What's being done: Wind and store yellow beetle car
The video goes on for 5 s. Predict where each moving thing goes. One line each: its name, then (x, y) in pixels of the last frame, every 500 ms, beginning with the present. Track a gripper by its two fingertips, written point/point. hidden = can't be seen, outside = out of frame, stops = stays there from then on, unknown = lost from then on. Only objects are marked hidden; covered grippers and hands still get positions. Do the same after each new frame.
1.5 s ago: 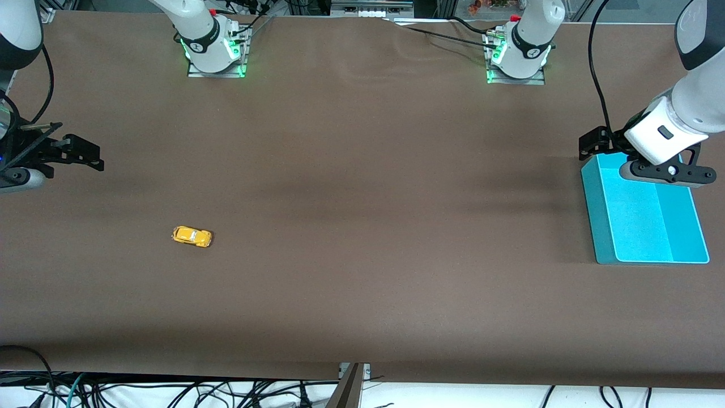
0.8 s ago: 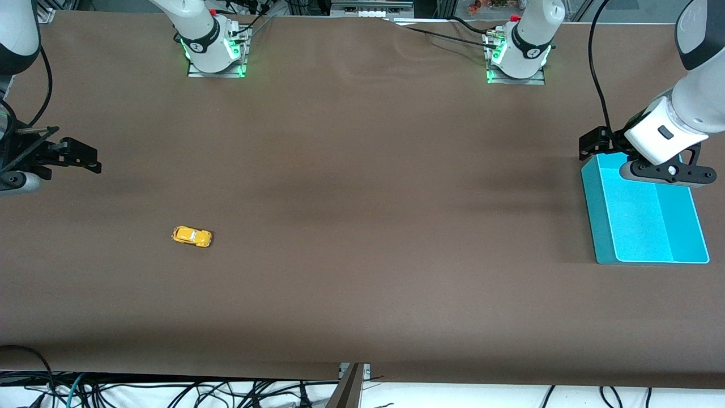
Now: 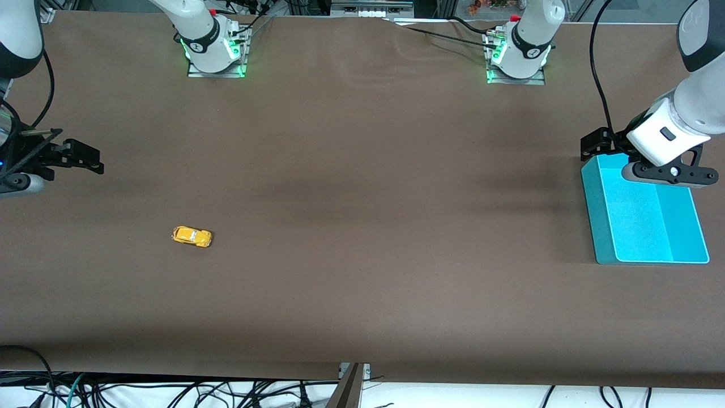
yellow beetle toy car: (193, 237) (193, 237) (193, 237) (193, 237) (193, 237) (193, 237) (193, 237) (193, 237) (192, 237) (187, 236) (175, 235)
robot's right gripper: (56, 176)/(101, 170) (87, 183)/(127, 174) (115, 208)/(149, 186) (144, 237)/(167, 209) (172, 251)/(186, 222) (180, 247)/(191, 219) (180, 248)/(191, 220) (184, 242)/(190, 226) (186, 241)/(190, 227) (177, 241)/(181, 227) (168, 241)/(171, 227)

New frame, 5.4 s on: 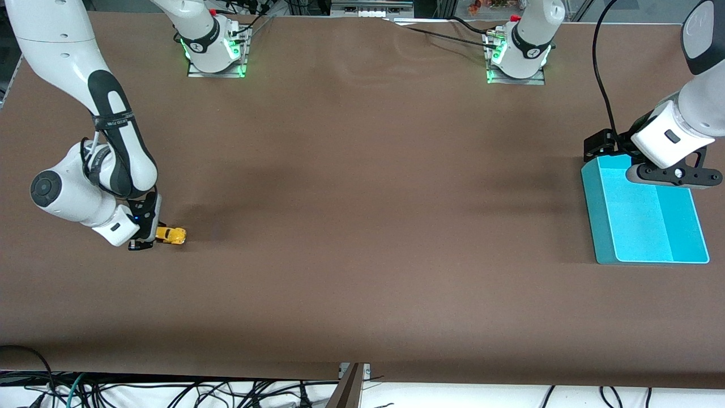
yellow beetle toy car: (167, 235) (157, 234) (171, 235) (227, 239) (359, 249) (463, 256) (528, 260) (543, 262) stops
robot's left gripper: (587, 157)/(630, 161) (587, 157)/(630, 161) (587, 157)/(631, 161) (587, 157)/(631, 161) (587, 157)/(631, 161) (587, 157)/(631, 161) (586, 158)/(628, 162) (564, 189)/(602, 196) (550, 208)/(577, 232) (549, 228)/(563, 259) (548, 246)/(558, 277)
robot's right gripper: (159, 240)/(162, 227) (146, 240)/(149, 226) (140, 241)/(142, 225) (129, 264)/(136, 233) (116, 270)/(137, 237) (111, 247)/(144, 220) (105, 215)/(145, 200) (51, 207)/(99, 195) (59, 177)/(104, 172) (55, 169)/(100, 166) (57, 171)/(101, 168)

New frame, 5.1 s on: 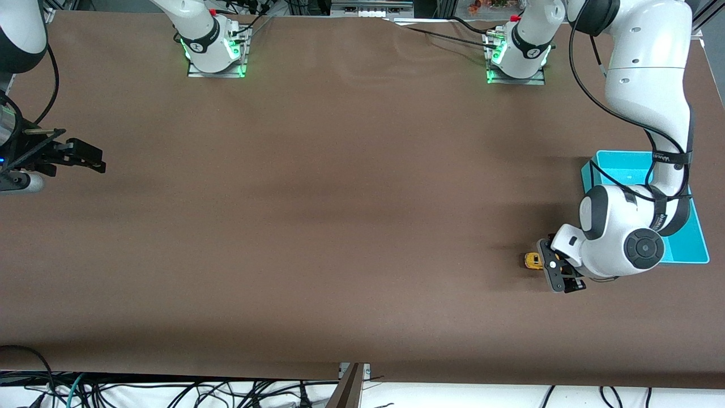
yellow beetle toy car: (545, 262) (545, 262) (545, 264) (552, 260) (568, 249) (613, 227) (653, 207) (643, 191) (633, 185) (627, 185) (626, 185)
robot's left gripper: (548, 247)/(557, 279) (549, 248)/(556, 279) (545, 250)/(552, 280) (545, 257)/(548, 272) (559, 248)/(562, 264) (622, 218)/(623, 235) (663, 200)/(663, 216) (643, 184)/(643, 198) (633, 178)/(633, 192) (649, 170)/(648, 199) (693, 159)/(694, 195)

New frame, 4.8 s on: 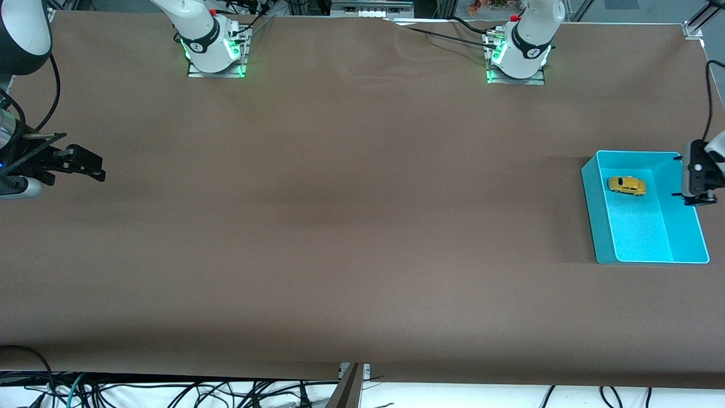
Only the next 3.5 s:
robot's left gripper: (678, 161)/(677, 194) (684, 160)/(693, 197) (621, 169)/(640, 204) (569, 155)/(604, 182) (581, 146)/(625, 153) (579, 142)/(621, 143) (578, 143)/(618, 140) (582, 155)/(622, 155)

